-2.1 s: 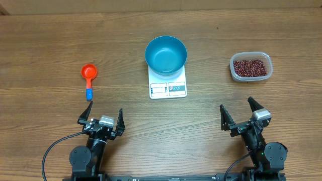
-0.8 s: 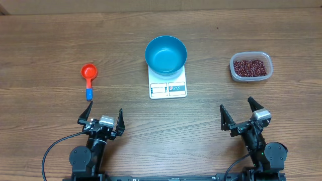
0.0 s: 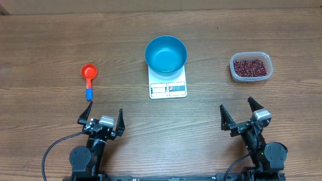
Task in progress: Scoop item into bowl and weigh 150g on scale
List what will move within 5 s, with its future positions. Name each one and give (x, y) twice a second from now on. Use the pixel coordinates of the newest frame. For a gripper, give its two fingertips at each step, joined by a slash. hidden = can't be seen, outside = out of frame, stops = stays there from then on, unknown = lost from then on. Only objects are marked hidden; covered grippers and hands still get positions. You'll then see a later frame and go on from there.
red scoop with blue handle: (89, 79) (89, 79) (89, 79) hidden (89, 79) (89, 79) (89, 79) (89, 79) (89, 73) (88, 65) (85, 62)
robot's left gripper: (93, 103)/(120, 110) (94, 102)/(122, 110) (92, 87)/(121, 97) (93, 63)/(121, 72) (88, 65)/(112, 65) (73, 70)/(92, 67) (76, 71)/(90, 69) (81, 71)/(90, 70) (85, 70)/(86, 70) (76, 57)/(76, 57) (73, 62)/(73, 62)

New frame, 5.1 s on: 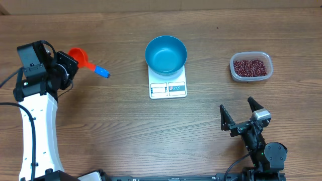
red scoop with blue handle: (85, 62) (94, 65) (106, 62) (118, 61) (131, 63) (147, 69) (151, 70) (153, 70) (158, 71) (186, 68) (234, 58)
robot's left gripper: (76, 64)/(76, 64) (85, 67)/(85, 67) (96, 63)/(96, 63) (113, 62)/(113, 62) (121, 67)/(121, 67) (137, 73)/(137, 73) (143, 74)/(143, 74) (145, 75)/(145, 74) (144, 77)/(147, 72) (128, 68)/(140, 60) (139, 58)/(153, 60)
robot's right gripper: (222, 105)/(248, 98) (214, 112)/(235, 100) (214, 105)/(232, 95) (193, 68)/(207, 67) (152, 71)/(162, 72) (149, 74)/(157, 76) (152, 73)/(156, 74) (153, 73)/(156, 74) (156, 74)/(156, 74) (181, 74)/(181, 74) (237, 61)/(237, 61)

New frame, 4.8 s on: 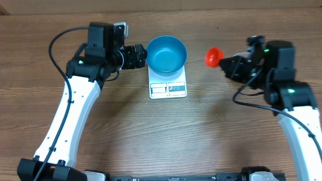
red scoop with blue handle: (220, 60) (242, 59) (245, 63) (245, 65) (245, 65) (245, 66) (245, 66) (244, 68) (243, 70) stops
robot's left gripper: (126, 55)/(146, 53) (168, 78)/(168, 79) (173, 88)/(174, 88) (174, 86)/(174, 86) (173, 86)/(173, 86) (171, 87)/(171, 87) (171, 87)/(171, 87) (171, 78)/(171, 78) (149, 80)/(149, 80) (150, 86)/(150, 86) (146, 87)/(149, 89)
robot's right gripper: (220, 63)/(220, 63) (244, 62)/(244, 62) (245, 67)/(245, 67) (245, 68)/(245, 68) (245, 68)/(245, 68) (245, 69)/(245, 69) (245, 69)/(245, 69) (245, 69)/(245, 69) (244, 72)/(244, 72) (243, 76)/(243, 76) (244, 74)/(244, 74)

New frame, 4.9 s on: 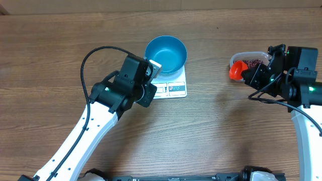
red scoop with blue handle: (243, 72) (243, 70) (244, 69) (245, 69) (245, 69) (246, 69) (246, 69) (260, 50) (262, 56) (263, 61) (261, 64)
robot's left gripper: (147, 88)/(148, 88) (140, 85)/(144, 87) (117, 80)/(117, 80) (126, 97)/(134, 101) (128, 91)/(145, 106) (129, 87)/(147, 102) stops
robot's right gripper: (243, 74)/(243, 74) (244, 72)/(244, 72) (244, 73)/(244, 73) (244, 73)/(244, 73) (245, 72)/(245, 72) (245, 72)/(245, 72) (245, 73)/(245, 73) (261, 53)/(261, 53) (265, 58)/(265, 58) (268, 62)/(268, 62) (258, 67)/(258, 67)

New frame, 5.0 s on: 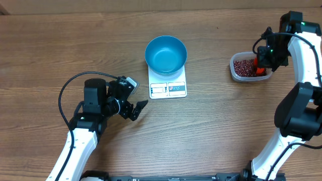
red scoop with blue handle: (261, 64) (254, 64) (253, 67) (258, 66) (263, 64) (265, 54) (236, 46) (197, 48) (172, 53) (171, 51) hidden
robot's right gripper: (258, 67)/(258, 67) (248, 69)/(248, 69) (248, 72)/(248, 72) (258, 71)/(258, 71) (264, 70)/(264, 70) (265, 61)/(265, 61) (236, 54)/(236, 54) (198, 55)/(198, 55) (175, 58)/(175, 58) (172, 57)/(172, 57) (173, 58)/(173, 58)

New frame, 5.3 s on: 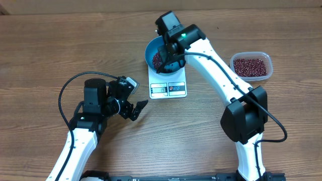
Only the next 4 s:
red scoop with blue handle: hidden hidden hidden hidden hidden (257, 62) (253, 62) (249, 64) (250, 66)
robot's right gripper: (171, 55)/(171, 55) (169, 54)/(169, 54) (202, 37)/(202, 37) (255, 54)/(255, 54) (258, 69)/(258, 69) (259, 72)/(259, 72) (253, 72)/(253, 72) (244, 74)/(244, 74) (247, 73)/(247, 73)

